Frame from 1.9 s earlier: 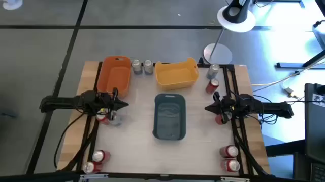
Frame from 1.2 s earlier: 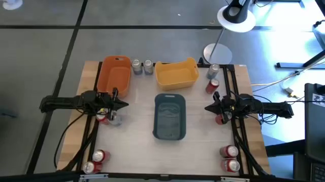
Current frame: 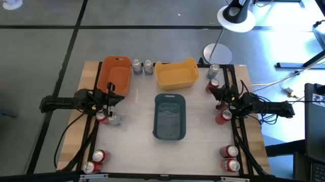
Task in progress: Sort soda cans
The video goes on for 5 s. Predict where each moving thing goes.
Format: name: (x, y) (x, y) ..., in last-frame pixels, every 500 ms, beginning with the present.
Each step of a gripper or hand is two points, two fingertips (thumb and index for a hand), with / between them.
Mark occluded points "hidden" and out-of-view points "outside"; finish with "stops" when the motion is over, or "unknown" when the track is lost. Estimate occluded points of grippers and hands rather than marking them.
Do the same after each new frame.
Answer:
red soda can: (212, 86) (212, 86) (212, 86) (212, 86) (212, 86) (212, 86) (212, 86) (212, 86) (211, 82) (197, 67) (188, 63)
robot's left gripper: (124, 98)/(124, 98) (123, 88)/(123, 88) (123, 84)/(123, 84) stops
robot's right gripper: (209, 87)/(209, 87) (215, 73)/(215, 72) (213, 64)/(213, 64) (215, 77)/(217, 75) (212, 82)/(220, 74) (211, 82)/(220, 75) (210, 86)/(219, 80) (209, 88)/(218, 83) (210, 83)/(217, 78) (199, 65)/(206, 61) (187, 66)/(193, 61)

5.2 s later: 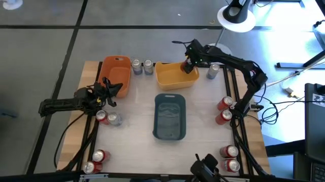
red soda can: (223, 117) (223, 117) (223, 117) (223, 117) (223, 117) (223, 117) (223, 117) (223, 117) (219, 117) (205, 106) (192, 81)
robot's right gripper: (187, 67)/(193, 62) (185, 70)/(191, 65) (187, 69)/(194, 62) (206, 79)/(214, 71) (214, 95)/(222, 86) (220, 110)/(228, 102) (221, 118)/(229, 110) (221, 122)/(229, 114) (220, 122)/(226, 116) (207, 109)/(212, 102) (194, 81)/(200, 75)

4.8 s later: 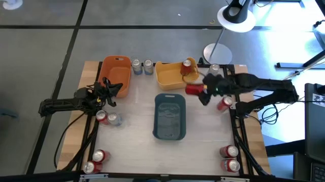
red soda can: (194, 89) (190, 73) (189, 73) (188, 76) stops
robot's left gripper: (123, 84)/(123, 84) (123, 84)/(123, 84) (123, 85)/(123, 85) (123, 85)/(123, 85) (123, 85)/(123, 85) (123, 85)/(123, 85) (117, 75)/(119, 80) (133, 85)/(134, 96) (127, 111)/(129, 120) (115, 130)/(120, 138) (100, 144)/(106, 152)
robot's right gripper: (197, 92)/(203, 85) (192, 76)/(198, 71) (191, 75)/(196, 69) (189, 79)/(194, 73) (187, 81)/(194, 73) (191, 78)/(198, 69) (193, 77)/(200, 66) (193, 84)/(200, 73) (194, 91)/(201, 79) stops

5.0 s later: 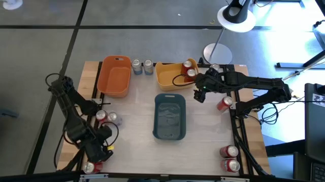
red soda can: hidden (102, 156) (102, 156) (102, 156) hidden hidden hidden (102, 156) (102, 155) (103, 154) (112, 150)
robot's left gripper: (100, 144)/(106, 152) (95, 152)/(102, 160) (97, 152)/(103, 160) (95, 150)/(101, 158) (97, 149)/(104, 157) (97, 147)/(104, 158) (99, 146)/(107, 158) (96, 151)/(104, 161) (98, 149)/(105, 160) (99, 150)/(106, 158) (107, 146)/(114, 154)

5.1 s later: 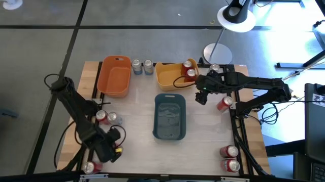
red soda can: (115, 149) (136, 132) (150, 102) (155, 91) (159, 88) (160, 86) (164, 78) (167, 66) (172, 68) (177, 71) (176, 74)
hand on the left: outside outside outside outside outside outside outside (144, 181)/(142, 177) (152, 178)/(151, 171) (158, 175)/(158, 166) (157, 175)/(158, 164)
robot's left gripper: (111, 145)/(117, 153) (132, 125)/(136, 134) (145, 97)/(148, 106) (150, 85)/(152, 94) (157, 83)/(158, 93) (162, 81)/(162, 92) (164, 72)/(167, 82) (167, 62)/(171, 70) (176, 59)/(180, 67) (176, 65)/(180, 72) (176, 67)/(179, 75)
robot's right gripper: (196, 94)/(203, 82) (192, 96)/(198, 84) (178, 94)/(182, 84) (174, 94)/(175, 89) (169, 93)/(170, 88) (166, 94)/(167, 89) (176, 84)/(178, 79) (185, 84)/(188, 79) (188, 87)/(190, 82) stops

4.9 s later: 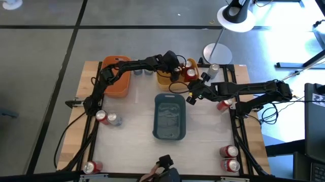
robot's left gripper: (176, 67)/(179, 75) (175, 66)/(179, 74) (175, 66)/(178, 74) (173, 62)/(177, 71) (174, 64)/(179, 72) (174, 64)/(178, 73) (174, 60)/(178, 70) (168, 57)/(173, 69) (161, 76)/(163, 88) (159, 82)/(162, 94) (160, 83)/(162, 96)
robot's right gripper: (188, 87)/(191, 83) (188, 87)/(191, 83) (188, 88)/(191, 84) (188, 88)/(191, 84) (188, 88)/(191, 84) (188, 88)/(190, 84) (188, 88)/(190, 84) (187, 89)/(190, 85) (188, 91)/(190, 87) (196, 100)/(201, 92) (205, 131)/(210, 120)

